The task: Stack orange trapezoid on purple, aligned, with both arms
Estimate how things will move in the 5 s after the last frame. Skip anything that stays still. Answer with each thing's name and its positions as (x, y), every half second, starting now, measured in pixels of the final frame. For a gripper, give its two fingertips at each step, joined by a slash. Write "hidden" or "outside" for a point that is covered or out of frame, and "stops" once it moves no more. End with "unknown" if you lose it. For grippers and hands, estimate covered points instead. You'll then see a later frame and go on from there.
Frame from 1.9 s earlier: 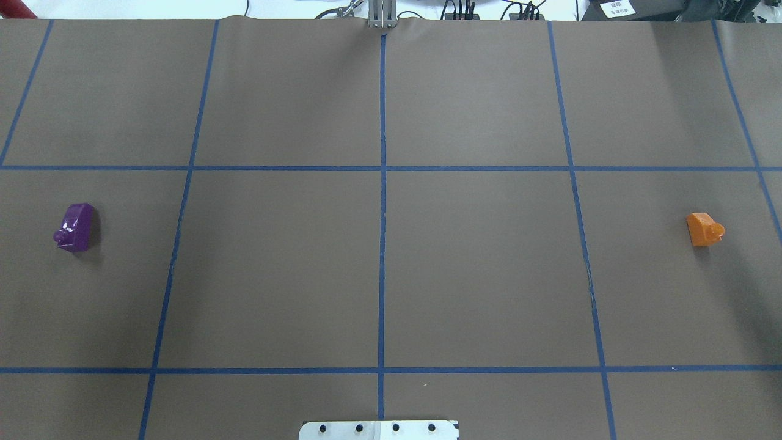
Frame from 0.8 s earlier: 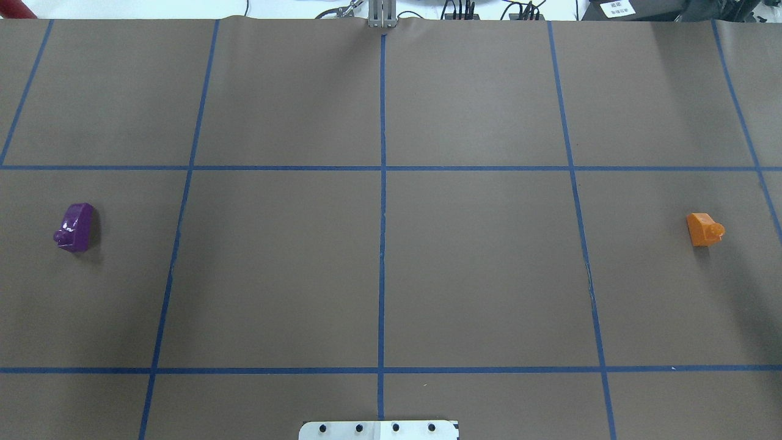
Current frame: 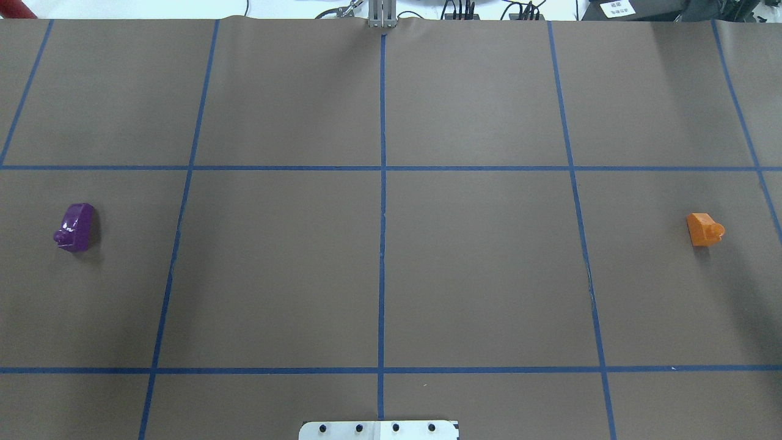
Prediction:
purple trapezoid block: (75, 227) (75, 227) (75, 227) (75, 227) (75, 227) (75, 227) (75, 227) (75, 227) (78, 220) (141, 202) (312, 234)
robot's left gripper: outside outside outside outside outside/(10, 227) (15, 229)/(64, 229) (41, 233)/(89, 232) (53, 243)/(97, 242) (74, 237)/(92, 237) (171, 222)/(190, 222) (302, 251)/(321, 252)

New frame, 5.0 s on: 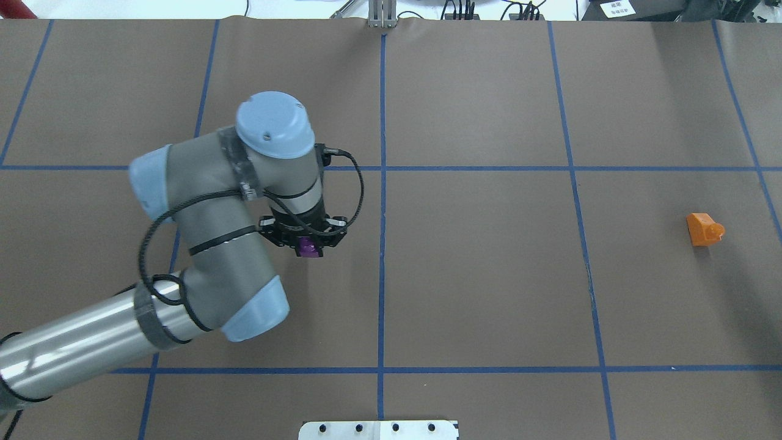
purple trapezoid block: (309, 233) (345, 238) (379, 242) stops
orange trapezoid block: (705, 230) (705, 230) (705, 230) (705, 230) (705, 230) (705, 230) (705, 230) (705, 230) (687, 220) (625, 201) (509, 226)
robot's left gripper: (295, 251)/(313, 251) (363, 259)/(380, 259) (370, 260)/(387, 261) (371, 261)/(388, 262) (360, 238)/(405, 238) (356, 227)/(403, 227) (356, 228)/(403, 227) (354, 230)/(402, 229) (354, 230)/(402, 229) (329, 231)/(377, 230) (241, 231)/(290, 237)
robot's right gripper: outside outside outside (778, 223)/outside (747, 227)/outside (696, 228)/(739, 224) (686, 234)/(729, 230) (682, 239)/(723, 235) (685, 234)/(701, 232) (603, 205)/(620, 206) (465, 232)/(482, 235)

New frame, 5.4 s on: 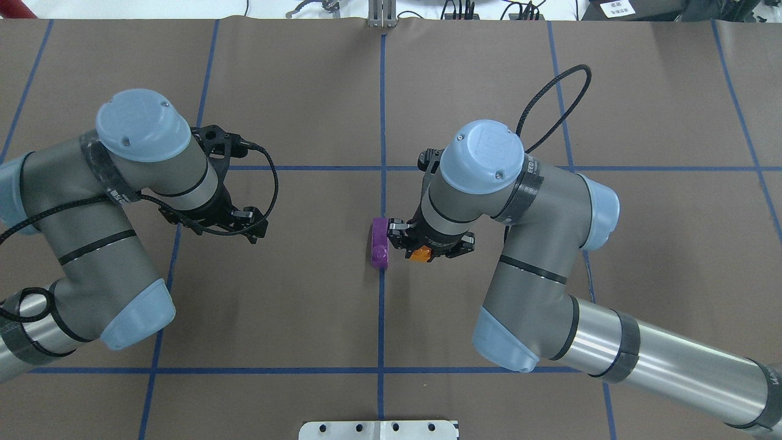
orange trapezoid block: (420, 244) (381, 243) (373, 239) (379, 241) stops
robot's left gripper: (205, 230)/(254, 239) (202, 230)/(251, 239) (201, 231)/(250, 239) (201, 232)/(250, 240) (201, 232)/(250, 240) (201, 232)/(250, 240) (201, 232)/(250, 240) (201, 232)/(250, 240) (201, 232)/(251, 240) (180, 226)/(230, 234) (85, 199)/(136, 211)
robot's right gripper: (408, 253)/(426, 256) (368, 253)/(385, 256) (363, 250)/(381, 252) (368, 252)/(385, 253) (369, 254)/(386, 255) (370, 256)/(388, 256) (370, 258)/(388, 258) (370, 260)/(388, 259) (356, 250)/(398, 249) (393, 221)/(444, 223) (529, 203)/(579, 201)

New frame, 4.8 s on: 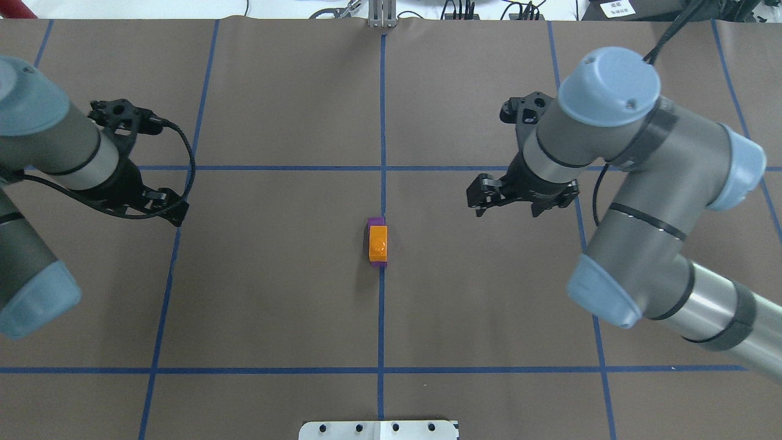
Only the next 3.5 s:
robot's left gripper: (128, 211)/(179, 221) outside/(41, 191) outside outside outside outside outside outside
robot's right gripper: (478, 212)/(528, 212) (627, 189)/(677, 183) outside outside stops

